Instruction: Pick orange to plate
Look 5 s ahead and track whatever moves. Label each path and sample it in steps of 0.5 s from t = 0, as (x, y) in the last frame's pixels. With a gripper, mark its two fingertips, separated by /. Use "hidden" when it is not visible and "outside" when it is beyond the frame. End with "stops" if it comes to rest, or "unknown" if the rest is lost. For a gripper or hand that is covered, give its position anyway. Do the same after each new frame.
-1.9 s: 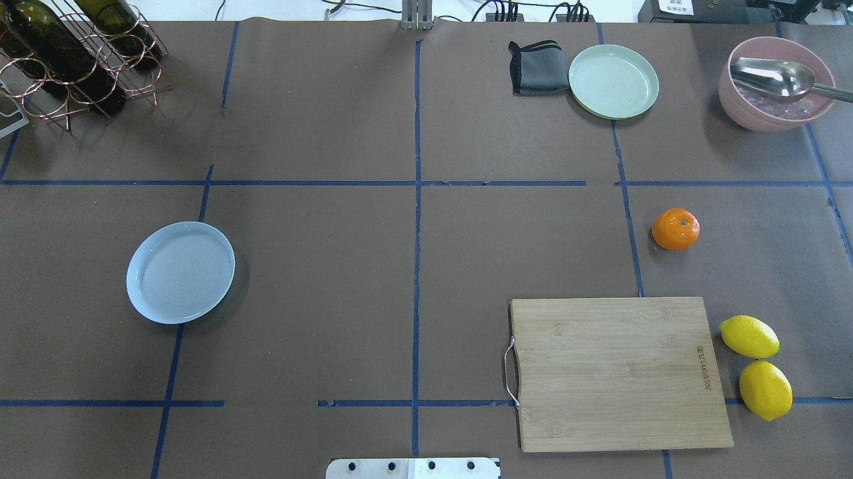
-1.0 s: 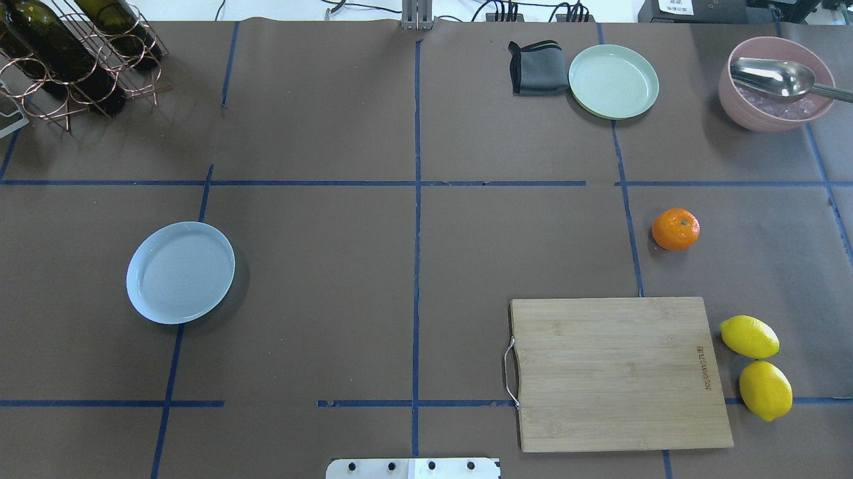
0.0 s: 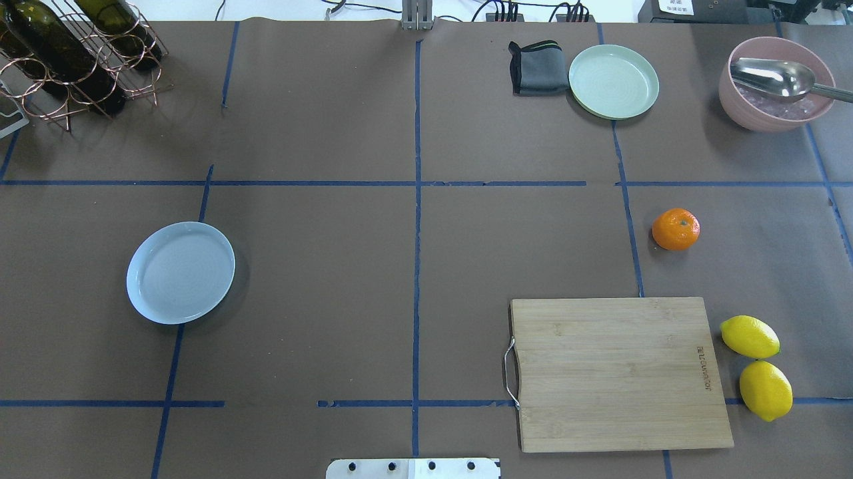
light blue plate: (180, 273) (180, 273) (180, 273) (180, 273) (182, 273) (223, 254) (304, 227) (395, 200) (401, 205) (407, 211) (413, 217)
robot's left gripper: outside (38, 230)/(80, 237) (110, 274)/(150, 270) (128, 277)/(152, 275) (141, 276)/(147, 275) (171, 259)/(172, 259) (262, 213)/(263, 213) (348, 207)/(350, 206) (360, 222)/(373, 220) (301, 200)/(346, 202) (111, 130)/(157, 150)

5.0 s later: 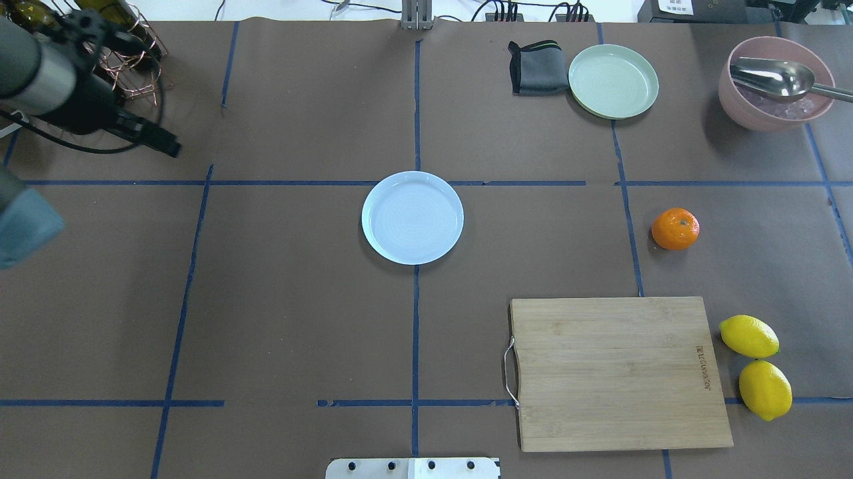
orange: (676, 229) (676, 229) (676, 229) (676, 229) (676, 229) (676, 229) (676, 229) (671, 230) (561, 202) (457, 194) (418, 205)
robot's left gripper: (107, 129)/(153, 150) outside outside stops
robot's right gripper: outside (768, 147)/(821, 138) (693, 159)/(744, 143) (643, 176)/(690, 164) (658, 199)/(703, 187) (650, 219)/(693, 206) (655, 229)/(698, 216) (647, 230)/(682, 219) (551, 202)/(587, 196) (420, 186)/(459, 184) (401, 210)/(438, 208)

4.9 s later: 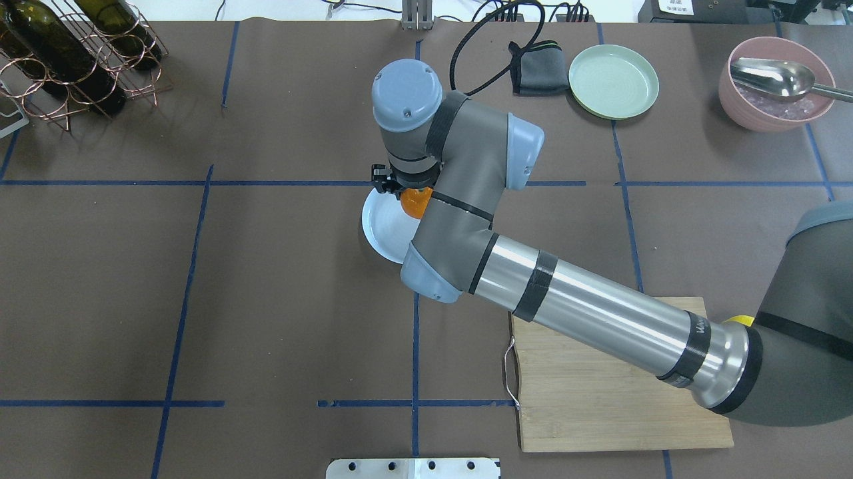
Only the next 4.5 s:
orange: (418, 198) (416, 218) stops
robot's right gripper: (400, 204)/(438, 203) (400, 216)/(437, 214) (391, 212)/(438, 209) (426, 171)/(475, 166) (581, 138)/(631, 122) (786, 130)/(832, 105) outside outside stops

